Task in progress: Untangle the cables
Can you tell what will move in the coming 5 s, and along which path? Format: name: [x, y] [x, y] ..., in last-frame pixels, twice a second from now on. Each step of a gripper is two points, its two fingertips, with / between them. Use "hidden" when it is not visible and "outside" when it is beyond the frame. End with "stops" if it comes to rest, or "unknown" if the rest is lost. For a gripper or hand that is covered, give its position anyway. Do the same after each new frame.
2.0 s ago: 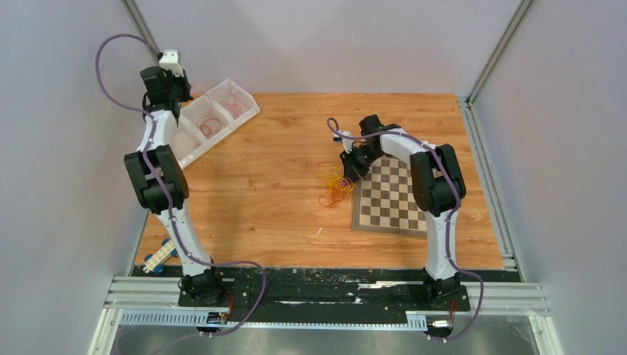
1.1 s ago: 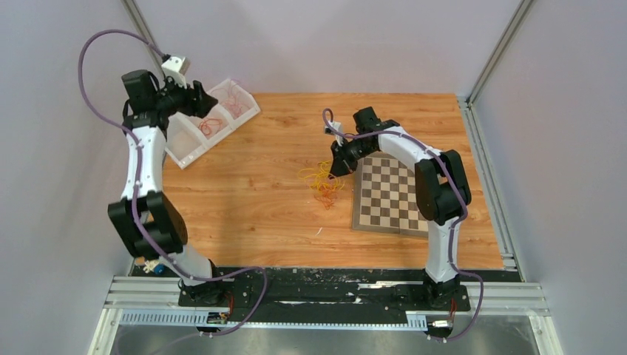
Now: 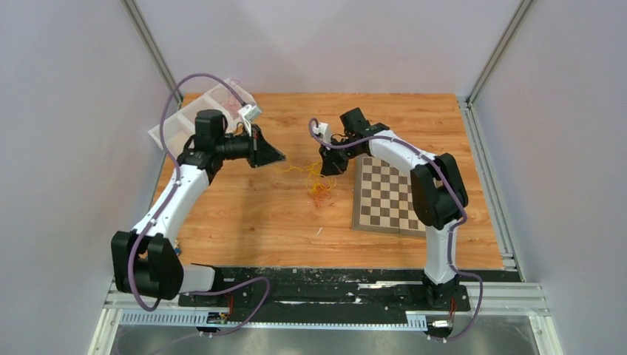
yellow cable: [309, 176] [289, 130] [245, 85] [197, 72] [139, 59] [146, 73] [152, 86] [158, 95] [155, 92] [154, 100] [170, 126]
yellow cable: [317, 180] [330, 177] [331, 175] [334, 177] [341, 177] stops
orange cable: [320, 192] [333, 191] [341, 192] [345, 189] [349, 185] stops
thin pink cable: [319, 191] [333, 188] [339, 188] [343, 187] [347, 183] stops
robot's left gripper: [285, 157]/[285, 157] [230, 67]/[230, 67] [183, 16]/[183, 16] [151, 1]/[151, 1] outside [92, 1]/[92, 1] [109, 13]/[109, 13] [118, 46]/[118, 46] [107, 31]/[107, 31] [99, 33]/[99, 33] [131, 64]/[131, 64]
robot's right gripper: [321, 175]/[321, 175] [332, 184]/[333, 183] [330, 182]/[331, 181] [335, 182]/[337, 177] [344, 181]/[347, 176] stops

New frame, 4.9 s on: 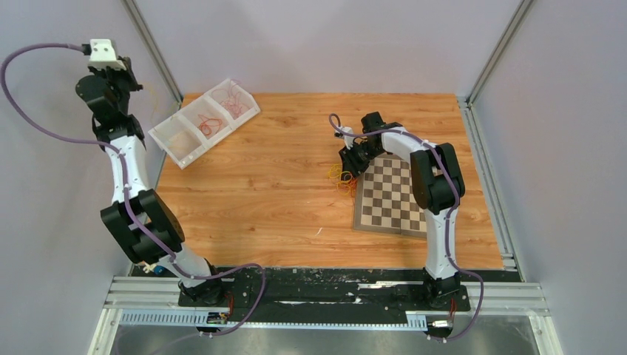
yellow cable: [168, 125] [177, 138] [179, 142] stops
yellow cable: [341, 177] [341, 177] [341, 177] [341, 177] [321, 168] [303, 164] [300, 165] [299, 165] [303, 156] [306, 145] [292, 152]
orange cable: [348, 184] [348, 184] [348, 184] [348, 184] [331, 177] [314, 171] [310, 172] [311, 173] [325, 160] [348, 138] [349, 134]
thin pink cable: [347, 183] [347, 183] [347, 183] [347, 183] [330, 178] [313, 173] [309, 174] [310, 175] [324, 162] [347, 140] [348, 136]
robot's left gripper: [126, 59]/[126, 59] [145, 87]/[145, 87] [159, 116]/[163, 116] [157, 121]/[182, 119] [227, 126]/[250, 138] [262, 135]/[278, 156] [284, 156]/[290, 167] [282, 170]/[289, 183] [286, 169]/[286, 169] [249, 171]/[249, 171] [220, 187]/[220, 187]
robot's right gripper: [342, 180]/[345, 177] [342, 181]/[345, 177] [342, 181]/[345, 178] [340, 181]/[341, 180] [321, 171]/[322, 171] [303, 162]/[303, 162] [297, 161]/[297, 161] [297, 163]/[298, 163] [308, 153]/[308, 152] [350, 122]/[351, 121] [368, 112]/[369, 112]

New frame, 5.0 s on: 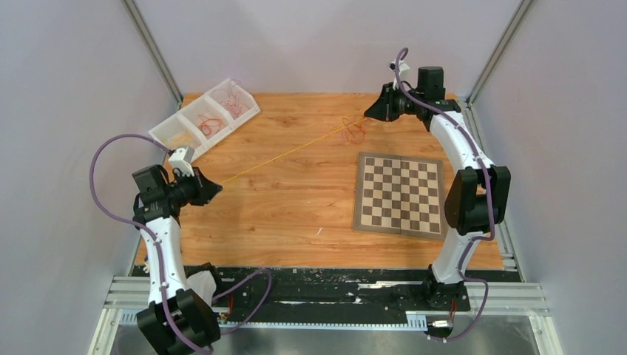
yellow cable: [294, 150] [273, 166] [267, 168] [268, 169] [276, 162] [276, 155] [244, 195] [237, 205] [257, 205] [262, 208] [252, 197]
orange cable: [354, 130] [303, 175] [288, 181] [291, 177] [345, 138] [411, 97] [441, 76] [413, 86] [372, 107] [367, 114] [365, 118]
thin pink cable: [353, 132] [301, 175] [287, 181] [290, 177] [340, 140] [408, 100] [435, 78] [406, 88] [368, 109] [364, 117] [362, 121]
robot's left gripper: [221, 187]/[221, 187] [207, 196]/[207, 196] [217, 197]/[217, 197] [214, 197]/[214, 197] [191, 201]/[191, 201] [181, 205]/[181, 205] [166, 211]/[166, 211] [191, 183]/[191, 183] [248, 198]/[249, 199] [246, 208]/[256, 221] [241, 187]/[241, 187]
robot's right gripper: [366, 113]/[367, 113] [388, 105]/[391, 105] [305, 172]/[314, 159] [287, 190]/[293, 177] [344, 154]/[345, 153] [422, 92]/[423, 92] [444, 80]/[445, 80] [422, 91]/[423, 91] [373, 115]/[374, 114] [368, 123]/[368, 123] [368, 125]/[368, 125]

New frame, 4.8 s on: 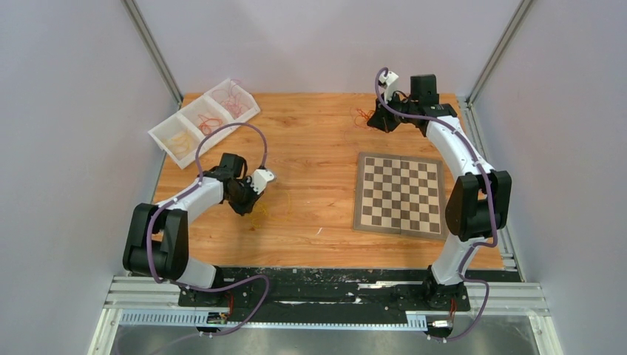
yellow cable: [264, 209] [240, 183] [190, 139] [183, 140] [179, 141] [178, 141] [178, 141] [178, 141] hidden hidden [178, 141]
orange cable: [365, 118] [365, 118] [364, 121] [366, 128] [369, 129] [372, 131] [368, 132] [359, 134] [327, 146] [300, 168] [296, 177]
thin pink cable: [362, 121] [362, 121] [362, 124] [363, 132] [367, 133] [369, 135] [365, 136] [356, 138] [324, 150] [296, 171] [288, 186]
robot's left gripper: [251, 211]/[251, 211] [220, 157]/[220, 157] [178, 118]/[178, 118] [154, 101]/[154, 101] [146, 104]/[146, 104] [154, 110]/[154, 110] [155, 121]/[165, 115] [156, 116]/[180, 105] [220, 127]/[246, 134] [253, 162]/[269, 181] [276, 193]/[276, 195]
robot's right gripper: [368, 123]/[368, 123] [368, 127]/[368, 126] [368, 128]/[368, 127] [368, 133]/[368, 133] [373, 135]/[373, 135] [375, 139]/[375, 139] [376, 141]/[376, 140] [361, 140]/[361, 140] [329, 151]/[330, 151] [297, 178]/[297, 178] [297, 189]/[297, 188]

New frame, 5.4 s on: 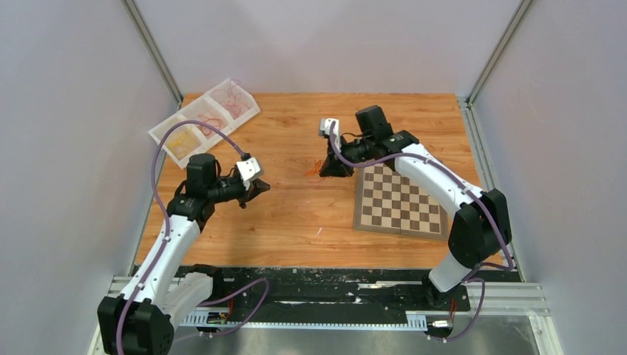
orange cable: [317, 169] [353, 159] [354, 163] [318, 186] [320, 190] [322, 194] [327, 190] [329, 189] [334, 190] [342, 189] [342, 190]
thin pink cable: [300, 189] [273, 174] [254, 185] [258, 200] [265, 207] [271, 215] [275, 216] [276, 214] [281, 207] [268, 206] [258, 201]
robot's left gripper: [270, 187]/[270, 187] [230, 172]/[230, 172] [209, 185]/[209, 185] [227, 182]/[240, 194] [247, 187]/[258, 201] [275, 196]/[280, 215] [297, 188]/[303, 204] [303, 197]/[312, 204] [304, 193]/[304, 193] [270, 194]/[270, 194] [257, 186]/[257, 186]
robot's right gripper: [319, 175]/[320, 174] [353, 165]/[353, 164] [367, 160]/[367, 160] [322, 183]/[325, 174] [307, 189]/[310, 184] [318, 188]/[319, 188] [325, 179]/[325, 179] [329, 179]/[329, 179] [336, 181]/[336, 181] [342, 181]/[342, 181] [345, 181]/[345, 181]

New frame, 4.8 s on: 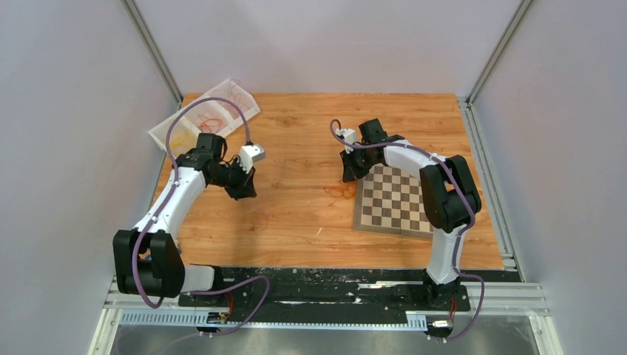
thin pink cable: [257, 213] [262, 177] [260, 184] [255, 199] [255, 198] [257, 183] [232, 125] [222, 82] [228, 91] [233, 101] [233, 102]
robot's left gripper: [257, 195]/[257, 195] [261, 164]/[261, 164] [255, 169]/[255, 169] [238, 180]/[255, 192] [249, 185]/[257, 198] [255, 184]/[255, 184] [229, 100]/[229, 100] [214, 62]/[214, 62] [213, 68]/[214, 68] [222, 80]/[238, 68] [215, 76]/[238, 84]
robot's right gripper: [343, 181]/[344, 181] [345, 181]/[346, 180] [344, 181]/[345, 181] [343, 181]/[344, 181] [343, 180]/[343, 180] [342, 178]/[343, 178] [346, 183]/[346, 183] [353, 186]/[354, 186] [348, 194]/[348, 194] [342, 187]/[342, 187] [332, 164]/[334, 160]

